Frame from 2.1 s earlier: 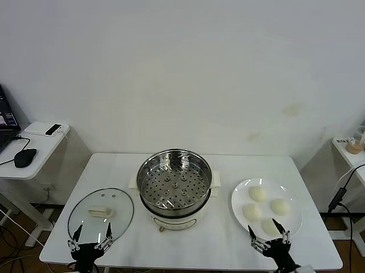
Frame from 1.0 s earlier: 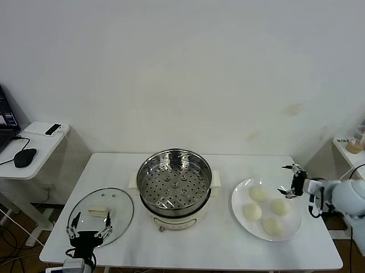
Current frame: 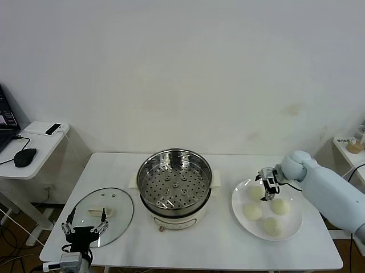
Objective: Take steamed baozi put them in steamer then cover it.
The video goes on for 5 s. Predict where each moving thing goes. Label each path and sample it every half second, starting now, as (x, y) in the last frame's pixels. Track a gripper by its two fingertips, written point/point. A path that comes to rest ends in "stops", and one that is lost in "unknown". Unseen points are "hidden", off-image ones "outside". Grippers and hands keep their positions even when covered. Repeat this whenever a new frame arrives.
white baozi: (258, 194) (258, 193) (259, 191) (258, 173) (226, 139) (182, 148) (175, 158) (171, 164) stops
robot's left gripper: (77, 209)/(105, 209) (76, 210)/(104, 209) (75, 209)/(103, 209) (75, 209)/(103, 209) (71, 207)/(99, 207) (65, 203)/(95, 203) (61, 202)/(91, 201) (61, 203)/(90, 201) (60, 201)/(90, 200) (60, 196)/(90, 196) (60, 194)/(90, 194)
robot's right gripper: (256, 182)/(260, 200) (257, 186)/(260, 200) (260, 185)/(263, 197) (253, 160)/(256, 173) (211, 131)/(216, 144) (174, 145)/(183, 157) (166, 157)/(178, 165) (164, 163)/(178, 169) (164, 153)/(182, 164) (199, 138)/(211, 157) (244, 164)/(252, 185)

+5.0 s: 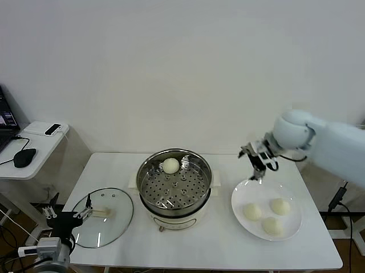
white baozi: (252, 212) (252, 212) (252, 212) (252, 212) (254, 208) (230, 189) (200, 166) (179, 157) (169, 168) (159, 179) (157, 181)
robot's left gripper: (60, 194)/(90, 194) (57, 195)/(88, 195) (59, 196)/(89, 196) (57, 196)/(87, 196) (56, 195)/(87, 195) (57, 194)/(88, 194) (56, 194)/(87, 194) (53, 194)/(84, 194) stops
robot's right gripper: (244, 164)/(252, 185) (253, 189)/(260, 210) (253, 199)/(259, 220) (250, 203)/(255, 221) (253, 203)/(257, 216) (245, 170)/(248, 183) (206, 144)/(210, 158) (168, 159)/(171, 174) (161, 172)/(163, 186) (157, 174)/(159, 189) (160, 165)/(163, 185)

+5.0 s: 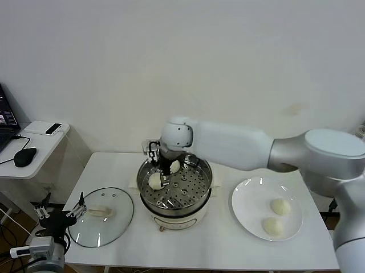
white baozi: (273, 226) (273, 226) (273, 226) (273, 226) (273, 227) (274, 226) (274, 225) (266, 211) (246, 178) (219, 162) (185, 172)
robot's left gripper: (52, 194)/(83, 193) (55, 192)/(86, 192) (59, 195)/(89, 194) (59, 195)/(89, 195) (58, 196)/(88, 196) (58, 197)/(88, 197) (59, 197)/(88, 197) (60, 195)/(90, 195) (59, 194)/(89, 194) (56, 195)/(86, 195) (50, 195)/(81, 195)
robot's right gripper: (160, 165)/(163, 185) (198, 154)/(206, 175) (246, 175)/(256, 197) (272, 204)/(282, 227) (276, 215)/(286, 237) (273, 214)/(282, 236) (272, 219)/(278, 235) (272, 212)/(277, 226) (260, 171)/(264, 185) (214, 147)/(220, 162) (180, 169)/(190, 181)

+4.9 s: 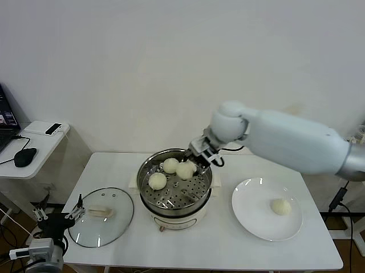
white baozi: (186, 170) (180, 181) (173, 193) stops
white baozi: (280, 206) (280, 206) (280, 206) (280, 206) (280, 206) (280, 206) (280, 206) (281, 206) (265, 189) (250, 172) (234, 155)
robot's left gripper: (51, 195)/(82, 195) (49, 196)/(80, 195) (49, 196)/(80, 195) (49, 193)/(80, 192) (55, 190)/(86, 190) (60, 192)/(90, 193) stops
robot's right gripper: (184, 163)/(193, 176) (171, 185)/(183, 194) (166, 187)/(182, 197) (173, 167)/(190, 184) (230, 157)/(238, 179) (279, 184)/(285, 206) (289, 196)/(294, 216) (283, 197)/(287, 216) (282, 198)/(283, 212) (276, 181)/(278, 195) (238, 149)/(239, 164)

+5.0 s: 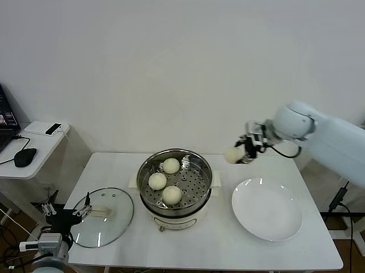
white baozi: (234, 155) (189, 159) (186, 168) (184, 176) stops
robot's left gripper: (59, 191)/(89, 193) (58, 193)/(88, 194) (57, 193)/(87, 195) (57, 194)/(86, 195) (57, 193)/(86, 194) (61, 191)/(90, 193) (64, 191)/(92, 195) (72, 191)/(92, 205) (90, 202)/(95, 218) (101, 200)/(102, 215) (102, 191)/(103, 205)
robot's right gripper: (238, 149)/(239, 164) (194, 152)/(194, 167) (189, 165)/(189, 179) (188, 165)/(188, 184) (190, 156)/(190, 177) (198, 143)/(190, 165) (230, 124)/(208, 139) (288, 157)/(263, 162) (304, 177)/(278, 179) (309, 188)/(282, 188) (311, 192)/(283, 192)

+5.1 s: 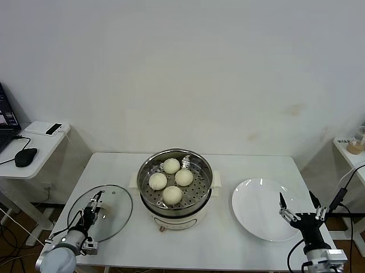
glass lid with cream handle: (100, 214) (95, 210) (89, 206) (85, 199) (87, 187) (113, 177) (130, 179) (143, 180) (157, 177) (167, 177) (173, 179)
robot's left gripper: (101, 191)/(102, 204) (101, 194)/(101, 197) (97, 190)/(98, 192) (84, 186)/(84, 187) (80, 171)/(81, 172) (108, 156)/(109, 157) (126, 160)/(127, 161) (143, 162)/(143, 164) (157, 157)/(157, 159) (169, 158)/(169, 159) (176, 160)/(176, 161)
robot's right gripper: (311, 192)/(283, 192) (308, 190)/(280, 191) (304, 187)/(277, 188) (299, 184)/(272, 187) (295, 186)/(268, 189) (283, 187)/(258, 193) (263, 191)/(239, 197) (249, 193)/(227, 200) (248, 195)/(226, 202) stops

